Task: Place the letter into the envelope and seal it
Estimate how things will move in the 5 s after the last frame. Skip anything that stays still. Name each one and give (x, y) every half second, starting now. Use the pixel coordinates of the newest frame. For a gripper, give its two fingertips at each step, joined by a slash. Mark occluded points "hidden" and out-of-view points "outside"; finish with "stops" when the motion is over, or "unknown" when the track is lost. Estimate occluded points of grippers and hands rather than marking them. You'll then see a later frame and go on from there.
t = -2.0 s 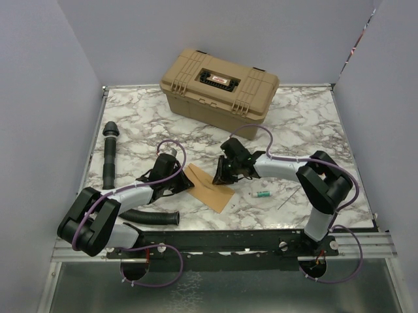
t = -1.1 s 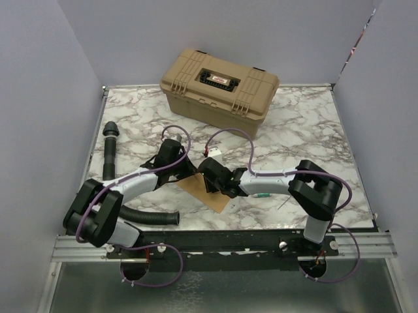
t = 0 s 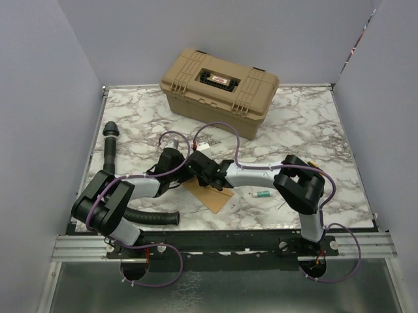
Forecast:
brown paper envelope: (206, 188) (206, 190) (205, 190) (204, 190) (204, 190) (204, 190) (204, 191) (204, 191) (202, 190) (197, 189) (194, 188)
robot's left gripper: (197, 172)/(197, 172) (198, 173)/(198, 173) (198, 173)/(198, 173) (201, 171)/(201, 171) (201, 171)/(201, 171) (203, 171)/(203, 171) (201, 166)/(201, 166) (201, 164)/(201, 164) (203, 165)/(203, 165) (201, 165)/(201, 165) (200, 165)/(200, 165)
robot's right gripper: (202, 178)/(204, 178) (205, 183)/(205, 183) (204, 185)/(205, 185) (205, 188)/(206, 187) (208, 192)/(209, 191) (218, 203)/(218, 203) (214, 191)/(215, 191) (208, 180)/(208, 180) (204, 178)/(204, 178) (199, 176)/(200, 176) (195, 179)/(198, 178)

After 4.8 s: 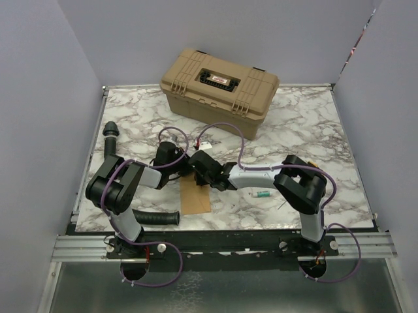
robot's left gripper: (200, 165)/(200, 165) (199, 165)/(199, 165) (199, 165)/(199, 165) (198, 165)/(198, 165) (198, 165)/(198, 165) (199, 165)/(199, 165) (198, 156)/(206, 152) (208, 169)/(224, 167) (207, 173)/(224, 173) stops
robot's right gripper: (195, 179)/(198, 178) (193, 183)/(196, 182) (192, 185)/(196, 183) (194, 189)/(198, 187) (197, 193)/(200, 192) (209, 208)/(212, 207) (233, 200)/(246, 202) (268, 187)/(279, 195) (262, 188)/(273, 196) (264, 192)/(271, 197) (269, 196)/(270, 196)

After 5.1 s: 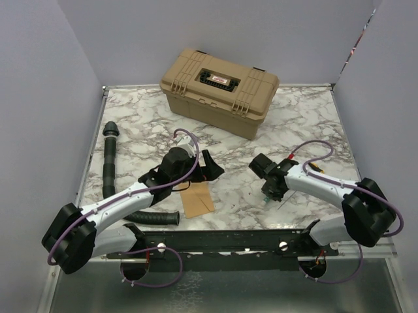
green and white glue stick: (268, 197) (254, 177) (231, 169) (226, 170) (222, 176) (219, 179) (218, 180) (211, 171) (204, 154) (201, 149) (201, 150)
robot's left gripper: (207, 171)/(224, 170) (214, 165)/(230, 166) (207, 161)/(219, 158) (206, 172)/(217, 167) (206, 175)/(216, 169) (211, 177)/(215, 174) (213, 179)/(214, 178) (207, 168)/(209, 167) (198, 152)/(199, 151) (194, 148)/(195, 148) (193, 149)/(194, 149)
robot's right gripper: (271, 195)/(271, 196) (250, 169)/(251, 169) (225, 164)/(226, 163) (220, 167)/(220, 166) (215, 176)/(215, 175) (212, 178)/(213, 177) (212, 183)/(213, 175) (215, 167)/(226, 163) (208, 158)/(212, 169) (208, 145)/(208, 157) (204, 144)/(203, 149)

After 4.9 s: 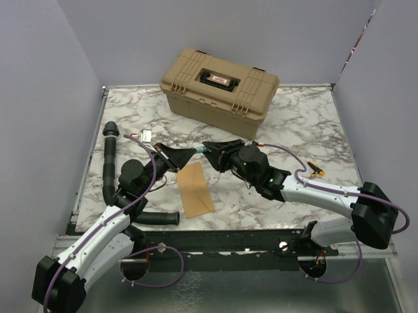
green and white glue stick: (201, 149) (205, 154) (208, 158) hidden hidden (197, 151) (197, 150) (196, 150) (195, 149) (194, 150) (191, 143)
robot's left gripper: (194, 149)/(195, 148) (192, 149)/(194, 149) (193, 155)/(203, 158) (201, 169)/(209, 174) (206, 171)/(206, 171) (204, 162)/(205, 162) (203, 156)/(203, 156) (203, 156)/(203, 156) (198, 151)/(200, 153) (200, 149)/(200, 150) (193, 139)/(193, 139)
robot's right gripper: (204, 143)/(203, 150) (203, 146)/(203, 148) (212, 151)/(214, 151) (203, 162)/(204, 161) (199, 162)/(201, 161) (202, 171)/(211, 165) (195, 168)/(199, 165) (198, 164)/(198, 164) (196, 165)/(196, 164) (194, 167)/(194, 166) (192, 151)/(193, 150)

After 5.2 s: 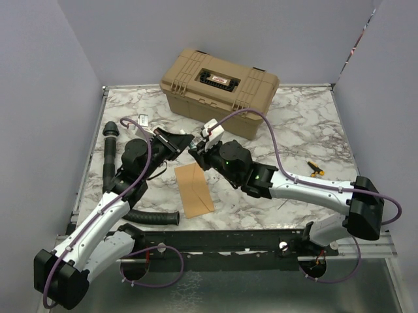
green and white glue stick: (189, 139) (194, 140) (196, 145) (196, 149) (194, 144) (194, 131) (203, 130) (206, 143) (205, 143) (202, 138) (195, 122)
robot's left gripper: (192, 136)/(193, 136) (198, 136)/(198, 135) (202, 143)/(202, 142) (202, 147)/(202, 146) (199, 144)/(199, 144) (196, 123)/(197, 123) (208, 127)/(209, 127) (211, 141)/(212, 142) (212, 142)/(212, 143) (211, 139)/(211, 140) (199, 117)/(200, 117)
robot's right gripper: (191, 149)/(193, 147) (202, 170)/(210, 166) (205, 160)/(206, 162) (199, 160)/(200, 161) (194, 156)/(194, 156) (196, 133)/(199, 131) (208, 152)/(220, 144) (205, 161)/(208, 155) (200, 158)/(202, 153) (198, 156)/(198, 154) (197, 127)/(199, 126)

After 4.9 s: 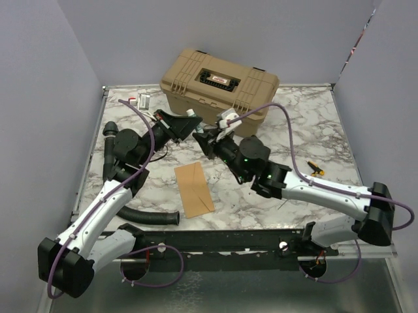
green and white glue stick: (195, 121) (198, 127) (205, 133) (205, 135) (203, 132) (195, 123) (196, 123) (197, 127) (195, 133) (188, 140) (188, 144)
robot's left gripper: (201, 118)/(202, 118) (202, 124)/(203, 123) (211, 130)/(211, 130) (212, 133)/(212, 133) (207, 125)/(207, 125) (199, 120)/(200, 119) (198, 126)/(202, 126) (201, 130)/(202, 131) (197, 136)/(199, 137) (191, 143)/(193, 144) (191, 147)/(193, 148)
robot's right gripper: (197, 130)/(198, 129) (192, 137)/(203, 131) (205, 151)/(212, 151) (204, 148)/(205, 148) (201, 138)/(202, 138) (199, 129)/(200, 128) (194, 133)/(196, 133) (193, 141)/(194, 140) (198, 154)/(210, 149) (251, 159)/(267, 163) (256, 177)/(270, 180)

